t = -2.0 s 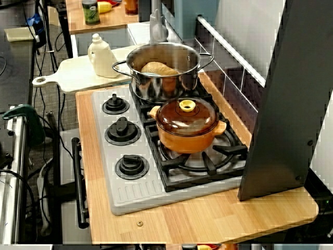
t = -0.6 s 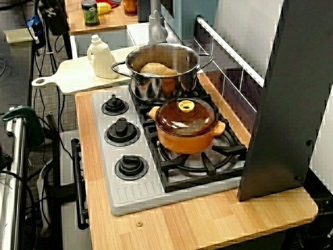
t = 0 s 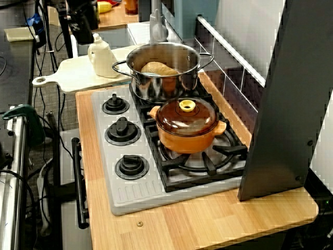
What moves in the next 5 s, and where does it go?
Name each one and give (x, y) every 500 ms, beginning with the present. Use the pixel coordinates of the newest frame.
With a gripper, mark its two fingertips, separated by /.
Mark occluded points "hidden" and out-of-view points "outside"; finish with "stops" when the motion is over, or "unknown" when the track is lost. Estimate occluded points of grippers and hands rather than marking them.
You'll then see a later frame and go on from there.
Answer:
black robot gripper: (85, 43)/(94, 28) (93, 42)/(101, 28) (96, 38)/(103, 24) (95, 39)/(102, 26) (94, 36)/(101, 24) (93, 38)/(101, 27) (92, 39)/(100, 28) (92, 37)/(100, 26) (91, 45)/(100, 33) (90, 54)/(99, 41) (92, 53)/(99, 41)

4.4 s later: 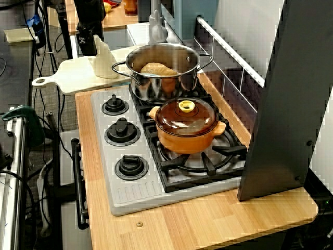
white plastic milk jug: (104, 58) (103, 57) (102, 55) (101, 53) (101, 48) (101, 43) (99, 39) (99, 29) (102, 25) (104, 26) (106, 28)
black robot gripper: (90, 54)/(99, 41) (91, 53)/(99, 41) (93, 52)/(99, 40) (94, 51)/(99, 40) (95, 44)/(99, 35) (95, 37)/(100, 28) (94, 30)/(99, 22) (93, 18)/(98, 11) (94, 12)/(99, 6) (96, 12)/(101, 6) (98, 12)/(102, 6)

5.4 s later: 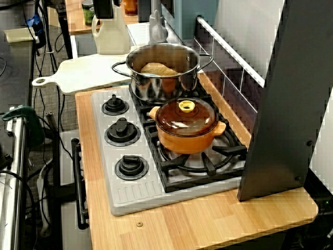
white plastic milk jug: (111, 32) (117, 34) (123, 37) (128, 38) (132, 36) (135, 36) (139, 36) (135, 43) (130, 43) (126, 41) (122, 30)
black robot gripper: (105, 17)/(108, 10) (111, 19)/(114, 12) (118, 21)/(121, 13) (125, 21)/(127, 13) (130, 19)/(132, 11) (135, 19)/(136, 11) (140, 19)/(141, 11) (136, 26)/(137, 18) (131, 26)/(132, 18) (126, 24)/(128, 16) (120, 13)/(122, 6)

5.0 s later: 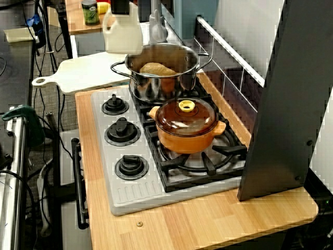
white plastic milk jug: (122, 30) (114, 31) (108, 37) (107, 36) (106, 27) (111, 25) (123, 31) (140, 28) (152, 24) (165, 25) (168, 27)
black robot gripper: (120, 13)/(122, 6) (109, 16)/(113, 9) (102, 22)/(106, 15) (100, 21)/(104, 13) (98, 12)/(102, 6) (103, 10)/(108, 4) (118, 16)/(120, 9) (135, 13)/(137, 6) (147, 9)/(149, 3) (161, 12)/(160, 5) (163, 14)/(161, 7)

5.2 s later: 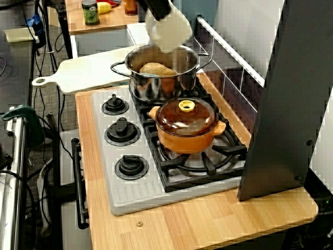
white plastic milk jug: (169, 28) (159, 29) (157, 32) (157, 36) (156, 41) (155, 46) (155, 41) (152, 27) (148, 14) (143, 10) (137, 10)
black robot gripper: (164, 16)/(161, 8) (153, 21)/(150, 11) (151, 25)/(148, 14) (151, 30)/(148, 18) (150, 37)/(147, 24) (150, 41)/(146, 28) (150, 35)/(147, 23) (147, 15)/(144, 6) (143, 0)/(139, 0) (140, 0)/(136, 0) (137, 0)/(132, 0)

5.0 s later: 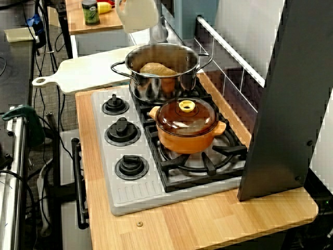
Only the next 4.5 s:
white plastic milk jug: (137, 10) (131, 11) (128, 15) (128, 19) (129, 26) (129, 36) (128, 41) (127, 42) (124, 41) (124, 45)
black robot gripper: (137, 0)/(132, 0) (133, 0)/(128, 0) (132, 4)/(127, 0) (136, 10)/(129, 1) (137, 19)/(130, 8) (138, 31)/(130, 19) (136, 37)/(129, 24) (134, 40)/(128, 26) (131, 38)/(124, 25) (130, 43)/(124, 29)

